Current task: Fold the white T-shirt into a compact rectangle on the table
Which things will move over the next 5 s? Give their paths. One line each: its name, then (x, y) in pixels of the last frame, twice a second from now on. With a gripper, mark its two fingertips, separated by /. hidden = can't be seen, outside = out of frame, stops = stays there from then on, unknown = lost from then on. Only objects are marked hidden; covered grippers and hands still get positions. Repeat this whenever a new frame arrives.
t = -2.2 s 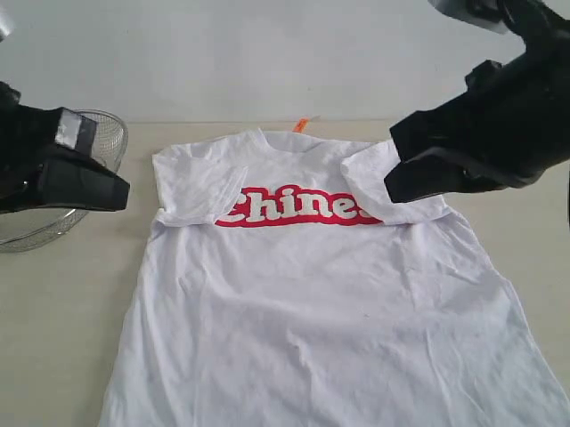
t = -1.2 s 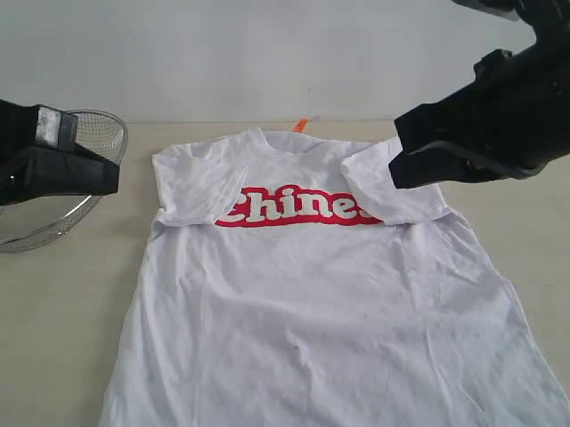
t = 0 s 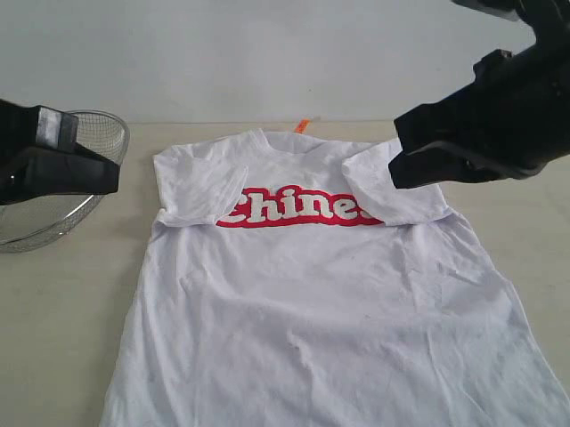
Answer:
robot's left gripper: (113, 179)/(117, 178) (113, 179)/(117, 178) (113, 179)/(117, 178) (122, 185)/(126, 185) (102, 354)/(118, 357) outside outside outside outside outside outside
robot's right gripper: (394, 175)/(395, 175) (394, 173)/(394, 173) (393, 157)/(393, 157) (435, 148)/(435, 147) (507, 280)/(548, 287) outside outside outside outside outside outside

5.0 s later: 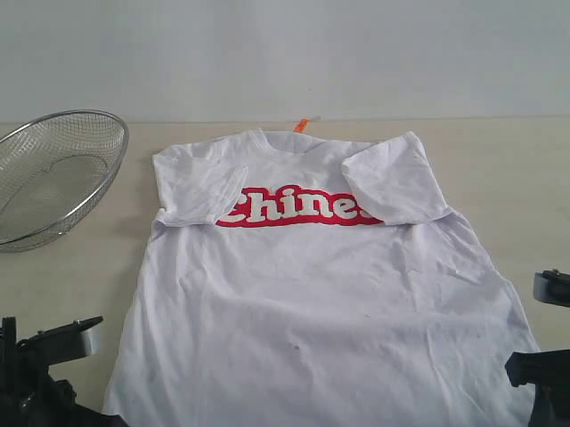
robot's left gripper: outside outside outside outside (150, 341)/(153, 341) (121, 353)/(125, 354) (81, 399)/(127, 405) outside outside outside (166, 393)/(169, 393)
robot's right gripper: outside outside outside (495, 413)/(495, 414) (474, 304)/(475, 304) (498, 334)/(565, 346) (531, 407)/outside (527, 407)/outside (517, 425)/outside outside (475, 389)/(476, 389)

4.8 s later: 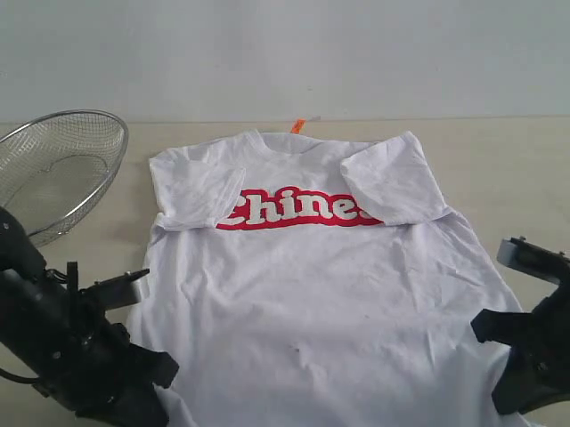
white T-shirt: (315, 296) (312, 290) (302, 252) (301, 235) (302, 230) (302, 229) (301, 228) (301, 226) (301, 218) (303, 206) (305, 195)
robot's left gripper: outside (179, 352)/(182, 352) (166, 261)/(169, 261) (175, 195)/(178, 195) (185, 181)/(187, 180) (186, 182)/(188, 181) (186, 183)/(189, 182) (186, 183)/(189, 182) (175, 173)/(177, 173) (175, 135)/(178, 134) (174, 135)/(177, 134)
robot's right gripper: (501, 410)/(502, 411) (446, 355)/(446, 355) (427, 230)/(427, 230) (412, 203)/(412, 203) (403, 203)/(425, 214) (398, 212)/(428, 226) (384, 234)/(411, 248) (377, 258)/(378, 258) (398, 204)/(398, 204) (397, 137)/(397, 138) (409, 141)/(410, 141)

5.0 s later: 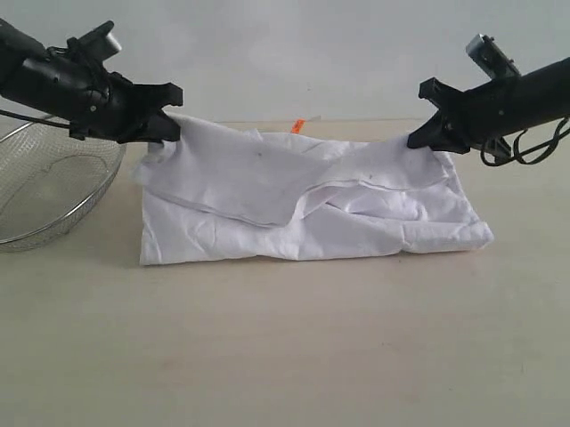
robot's left gripper: (174, 135)/(177, 134) (181, 136)/(184, 135) (166, 144)/(198, 134) (187, 145)/(191, 144) (185, 185)/(187, 185) (190, 200)/(193, 200) stops
robot's right gripper: (409, 141)/(410, 141) (416, 123)/(416, 123) (411, 136)/(421, 143) (400, 132)/(423, 148) (364, 169)/(393, 171) (357, 172)/(389, 155) (360, 189)/(390, 173) (376, 162)/(377, 162) (380, 112)/(381, 112) (363, 109)/(396, 101) (401, 144)/(425, 133)

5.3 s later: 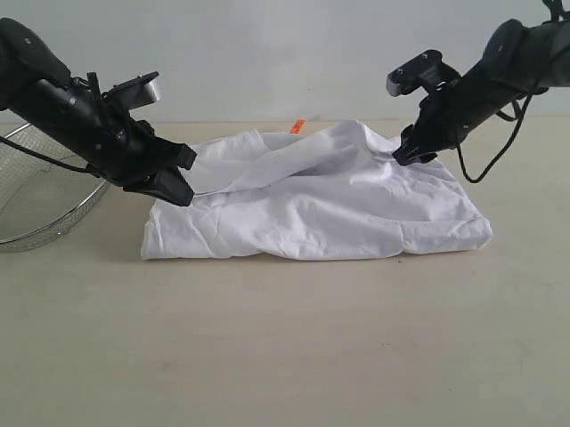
white T-shirt: (313, 197) (313, 197) (313, 197) (313, 197) (315, 194) (315, 195) (315, 195) (315, 195) (313, 197) (319, 206) (324, 211)
robot's left gripper: (187, 199)/(190, 199) (187, 199)/(190, 199) (187, 198)/(190, 198) (186, 196)/(189, 196) (186, 195)/(189, 195) (186, 195)/(189, 195) (189, 206)/(191, 205) (200, 244)/(202, 243) (165, 266)/(168, 266) (150, 279)/(153, 279) (157, 219)/(160, 219)
robot's right gripper: (400, 160)/(421, 145) (390, 158)/(413, 135) (383, 174)/(405, 150) (392, 149)/(399, 141) (401, 112)/(401, 111) (411, 109)/(452, 91) (419, 131)/(420, 130) (444, 220)/(444, 220) (442, 250)/(443, 250) (451, 275)/(451, 275) (467, 267)/(468, 267)

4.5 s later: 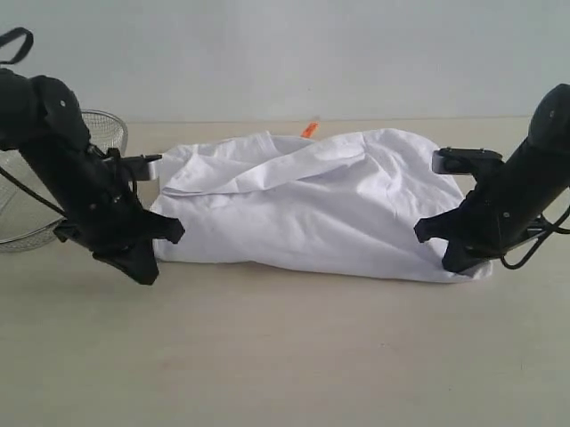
white T-shirt: (319, 206) (324, 211) (324, 211) (323, 212) (315, 219) (302, 229) (299, 231) (294, 238) (296, 266) (300, 281) (300, 281)
robot's left gripper: (150, 279)/(153, 279) (157, 219)/(160, 219) (175, 222)/(178, 222) (176, 254)/(178, 254) (169, 274)/(172, 274) (145, 302)/(148, 302) (143, 305)/(146, 306) (141, 311)/(145, 311) (126, 346)/(130, 346) (142, 317)/(145, 317) (121, 242)/(141, 256)
robot's right gripper: (451, 275)/(451, 275) (467, 267)/(468, 267) (466, 258)/(466, 258) (464, 256)/(464, 256) (461, 234)/(461, 234) (441, 238)/(441, 238) (429, 272)/(429, 272) (446, 284)/(447, 284) (478, 335)/(479, 335) (478, 309)/(478, 309) (447, 288)/(447, 288)

